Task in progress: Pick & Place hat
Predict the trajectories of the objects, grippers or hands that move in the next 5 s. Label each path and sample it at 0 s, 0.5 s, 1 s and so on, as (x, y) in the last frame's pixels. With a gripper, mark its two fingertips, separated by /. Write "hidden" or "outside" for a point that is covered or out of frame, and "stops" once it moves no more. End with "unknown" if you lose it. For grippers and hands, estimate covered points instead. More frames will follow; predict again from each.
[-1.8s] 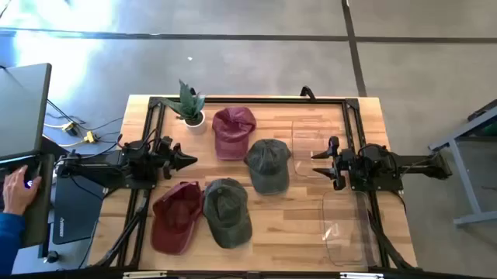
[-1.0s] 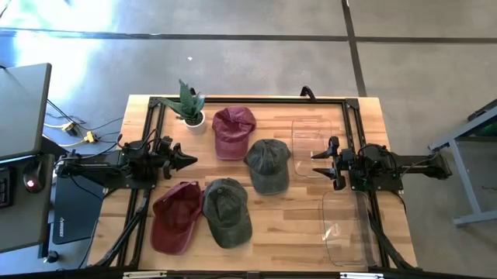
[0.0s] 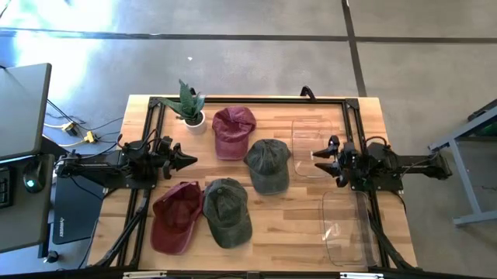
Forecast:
dark grey cap: (268, 166) (268, 166) (268, 166) (268, 166) (268, 166) (268, 166) (265, 160) (263, 155) (260, 150) (264, 176) (265, 180)
robot's right gripper: (315, 163)/(313, 154) (328, 176)/(323, 164) (317, 169)/(314, 160) (288, 163)/(288, 161) (266, 142)/(266, 138) (268, 141)/(268, 130) (270, 161)/(267, 155) (266, 149)/(266, 148) (265, 166)/(265, 166) (273, 194)/(272, 190) (276, 211)/(270, 198)

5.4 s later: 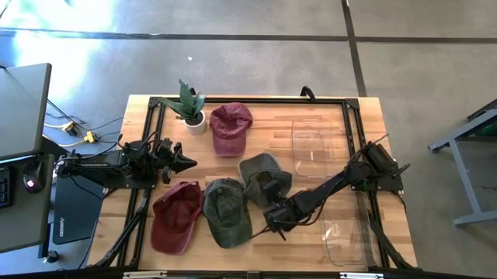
dark grey cap: (265, 180) (269, 173) (274, 163) (292, 149) (308, 146) (315, 128) (320, 126) stops
robot's right gripper: (273, 207)/(268, 197) (269, 199)/(269, 198) (283, 157)/(282, 156) (314, 116)/(314, 115) (321, 129)/(321, 128) (331, 111)/(331, 111) (321, 122)/(321, 121) (322, 110)/(326, 101) (321, 104)/(324, 98) (305, 107)/(308, 103) (269, 174)/(270, 168)

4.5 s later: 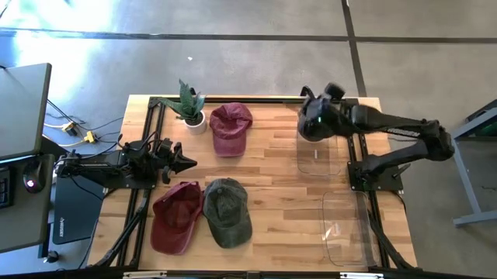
maroon cap: (176, 218) (176, 218) (176, 218) (176, 218) (177, 215) (177, 208) (181, 201) (199, 195) (217, 189) (233, 204) (250, 217)
robot's left gripper: (196, 164)/(196, 165) (196, 162)/(196, 162) (207, 161)/(207, 161) (193, 183)/(193, 185) (187, 177)/(187, 193) (184, 177)/(184, 185) (184, 155)/(184, 155) (203, 153)/(203, 153) (220, 186)/(220, 186) (236, 213)/(236, 214) (253, 217)/(252, 217)
robot's right gripper: (305, 107)/(308, 103) (269, 174)/(270, 168) (257, 193)/(257, 188) (257, 198)/(257, 192) (258, 203)/(258, 197) (258, 203)/(258, 198) (258, 203)/(258, 197) (261, 201)/(261, 196) (266, 205)/(267, 199) (271, 214)/(270, 203) (274, 224)/(272, 213)

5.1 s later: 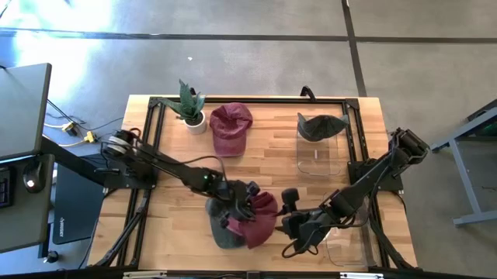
maroon cap: (253, 219) (253, 221) (252, 221) (245, 217) (259, 211) (284, 239) (278, 225) (276, 226) (272, 217) (269, 211) (269, 211)
dark grey cap: (229, 215) (229, 215) (229, 215) (228, 212) (247, 218) (256, 226) (256, 227) (230, 189) (223, 187) (217, 186) (217, 186)
robot's left gripper: (256, 215)/(254, 217) (254, 191)/(247, 203) (232, 195)/(229, 206) (229, 185)/(229, 195) (239, 191)/(239, 202) (248, 198)/(247, 209) (252, 200)/(250, 209) (214, 169)/(214, 171) (198, 153)/(201, 166) (244, 183)/(243, 199) (262, 180)/(263, 195)
robot's right gripper: (275, 227)/(273, 216) (280, 235)/(274, 222) (273, 231)/(265, 224) (267, 221)/(266, 219) (276, 218)/(276, 218) (294, 230)/(294, 230) (292, 225)/(292, 225) (278, 211)/(278, 211) (270, 194)/(269, 193) (269, 186)/(269, 175) (279, 197)/(278, 186)

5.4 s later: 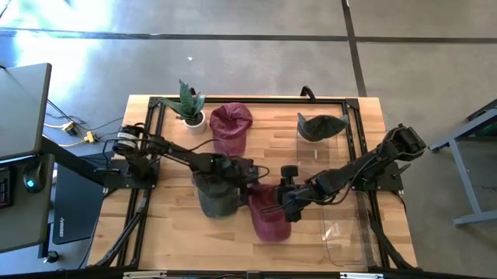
maroon cap: (269, 212) (262, 212) (256, 207) (251, 199) (255, 203) (256, 205) (262, 146) (261, 170) (260, 185) (258, 187) (257, 189)
robot's left gripper: (261, 189)/(261, 195) (251, 198)/(250, 200) (242, 184)/(242, 187) (239, 185)/(239, 188) (231, 166)/(231, 175) (228, 166)/(231, 176) (224, 163)/(228, 172) (234, 185)/(235, 195) (241, 193)/(240, 203) (249, 195)/(246, 203) (240, 201)/(240, 202)
robot's right gripper: (276, 198)/(275, 188) (268, 198)/(266, 185) (260, 188)/(259, 184) (253, 193)/(251, 179) (255, 184)/(252, 169) (257, 185)/(256, 184) (265, 168)/(265, 167) (271, 212)/(269, 205) (266, 203)/(267, 193) (273, 217)/(272, 211) (267, 212)/(266, 205)

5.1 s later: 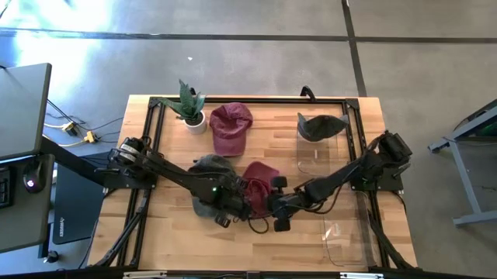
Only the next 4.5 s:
maroon cap: (257, 189) (256, 189) (256, 189) (256, 188) (260, 187) (259, 189) (258, 190) (259, 190) (260, 195) (266, 222)
robot's left gripper: (242, 201)/(241, 202) (234, 202)/(234, 202) (237, 202)/(234, 208) (241, 199)/(239, 207) (228, 193)/(226, 200) (251, 190)/(251, 198) (249, 173)/(249, 181) (230, 175)/(232, 183) (231, 172)/(232, 180) (231, 178)/(232, 186)
robot's right gripper: (265, 208)/(265, 202) (273, 202)/(273, 202) (262, 206)/(262, 205) (257, 206)/(257, 206) (266, 207)/(266, 206) (266, 211)/(266, 211) (262, 221)/(261, 219) (258, 215)/(255, 204) (259, 214)/(259, 213) (281, 207)/(281, 206)

